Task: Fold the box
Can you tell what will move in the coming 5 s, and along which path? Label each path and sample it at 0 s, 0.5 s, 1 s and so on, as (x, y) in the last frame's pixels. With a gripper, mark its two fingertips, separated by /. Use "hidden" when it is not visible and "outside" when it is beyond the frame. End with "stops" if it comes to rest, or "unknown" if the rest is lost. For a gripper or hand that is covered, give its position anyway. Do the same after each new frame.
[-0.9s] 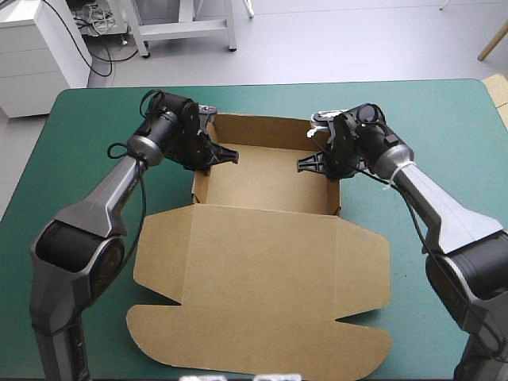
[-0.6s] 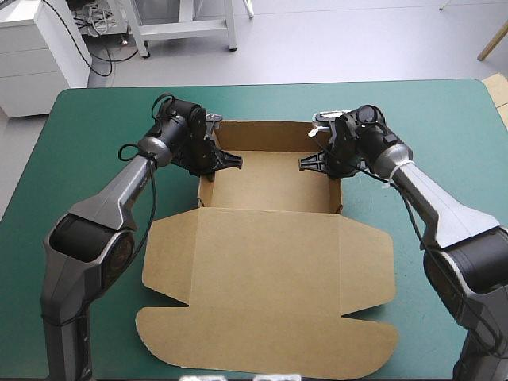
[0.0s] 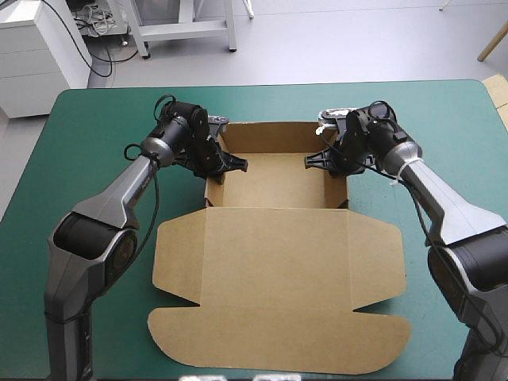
left gripper: (214, 181)/(221, 183) (203, 180)/(238, 184) (189, 129)/(226, 133) (160, 80)/(175, 105) (90, 195)/(97, 256) (85, 258)/(92, 318) (96, 269)/(104, 322) stops
right gripper: (333, 175)/(341, 175) (315, 175)/(352, 170) (325, 148)/(363, 144) (341, 172)/(381, 168) (328, 179)/(366, 175) (328, 189)/(363, 187) (335, 190)/(351, 188) (341, 176)/(360, 174) (346, 157)/(381, 155) (354, 150)/(396, 147) (346, 161)/(387, 159)

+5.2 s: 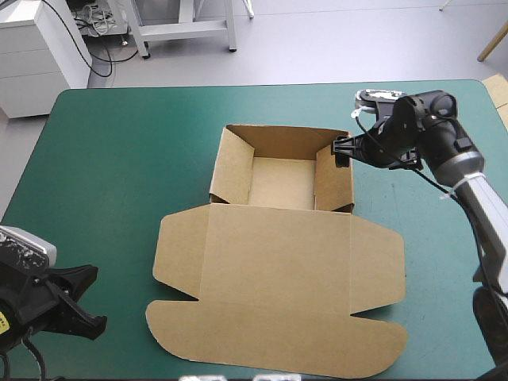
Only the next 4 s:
brown cardboard box: (278, 257) (278, 257) (280, 258) (308, 252) (390, 222) (441, 207) stops
left gripper: (96, 270)/(105, 322) (97, 270)/(105, 324) (97, 270)/(105, 324) (97, 270)/(105, 324) (97, 270)/(105, 324) (97, 270)/(105, 324) (97, 272)/(104, 327) (98, 282)/(105, 343) (103, 297)/(114, 366)
right gripper: (341, 166)/(382, 164) (322, 186)/(364, 187) (337, 193)/(358, 192) (365, 187)/(371, 186) (456, 173)/(458, 173) (498, 155)/(506, 160) (450, 127)/(481, 126) (387, 174)/(406, 146) (401, 287)/(422, 226)

